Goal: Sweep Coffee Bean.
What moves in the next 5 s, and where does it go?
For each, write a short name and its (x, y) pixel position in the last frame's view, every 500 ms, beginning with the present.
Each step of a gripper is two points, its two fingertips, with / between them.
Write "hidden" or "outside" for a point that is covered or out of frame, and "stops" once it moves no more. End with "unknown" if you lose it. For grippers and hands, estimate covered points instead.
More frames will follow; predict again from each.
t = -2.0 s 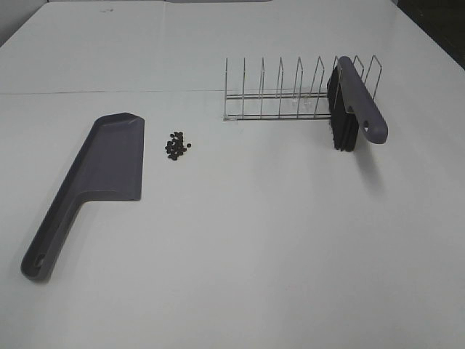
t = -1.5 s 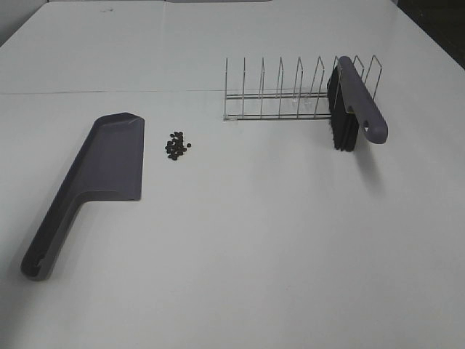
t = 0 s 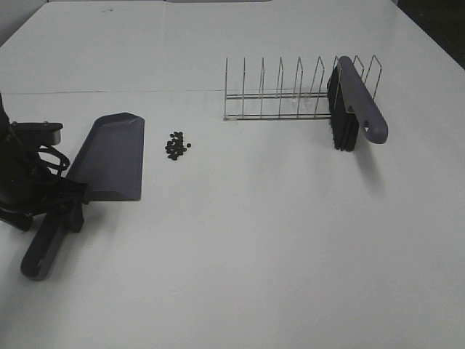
grey-purple dustpan: (93, 182) (87, 179) (81, 142) (79, 140) (78, 144) (78, 145) (78, 145) (78, 148) (78, 155) (78, 161) (92, 189)
grey-purple hand brush with black bristles: (353, 105) (353, 105) (353, 105) (353, 105) (353, 105) (353, 105) (353, 105) (353, 105) (360, 88) (368, 54) (348, 31)
left gripper: (26, 230)/(77, 231) (39, 225)/(64, 227) (29, 191)/(58, 193) (26, 189)/(56, 191) (23, 192)/(53, 193) (23, 191)/(52, 193) (23, 191)/(52, 193) (23, 191)/(52, 193) (22, 191)/(52, 192) (22, 191)/(52, 193) (37, 232)/(65, 234)
right gripper: outside outside outside outside (413, 59)/(458, 64) (361, 29)/(402, 31) (343, 65)/(380, 64) (340, 85)/(366, 86) (345, 72)/(368, 72) (350, 40)/(373, 39) (325, 14)/(349, 10)

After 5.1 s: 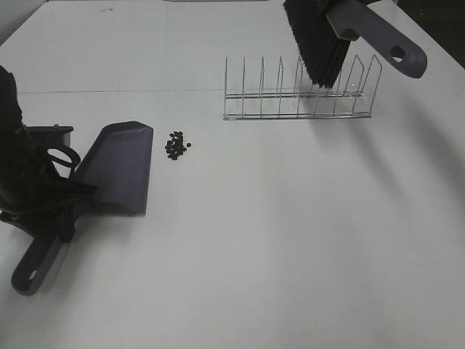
grey-purple dustpan: (94, 193) (102, 193) (105, 190) stops
grey-purple hand brush with black bristles: (344, 29) (303, 105) (273, 151) (227, 182) (185, 169) (214, 96) (328, 24) (400, 49) (393, 108) (381, 111) (371, 108)
dark coffee beans: (177, 146) (177, 146) (177, 146) (143, 155) (112, 166) stops
left gripper: (39, 238)/(68, 241) (49, 243)/(76, 245) (53, 240)/(80, 241) stops
right gripper: (320, 12)/(344, 8) (275, 97)/(296, 91) (241, 137)/(260, 131) (190, 167)/(209, 160) (147, 155)/(168, 147) (179, 79)/(200, 71) outside (382, 40)/(406, 34) (372, 97)/(395, 92) (361, 99)/(382, 96) (352, 95)/(373, 92)

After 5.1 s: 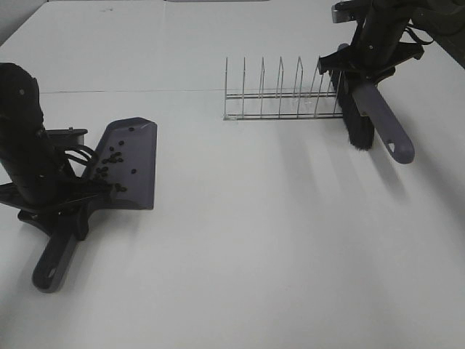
grey-purple dustpan: (107, 189) (107, 189) (114, 182) (143, 177) (145, 182) stops
grey-purple hand brush with black bristles: (368, 106) (364, 103) (359, 101) stops
dark coffee beans: (110, 168) (111, 167) (116, 161) (145, 157) (145, 168) stops
left gripper: (54, 238)/(81, 240) (55, 238)/(82, 239) (63, 230)/(90, 231) (94, 226)/(122, 227) (87, 218)/(140, 215) (45, 144)/(104, 149) (0, 98)/(35, 104) outside outside outside outside
right gripper: (350, 92)/(371, 89) (349, 85)/(384, 83) (350, 55)/(399, 50) (348, 50)/(398, 47) (352, 61)/(404, 57) (360, 73)/(413, 68) (359, 52)/(416, 45) (380, 87)/(431, 79) (440, 177)/(464, 171) outside outside

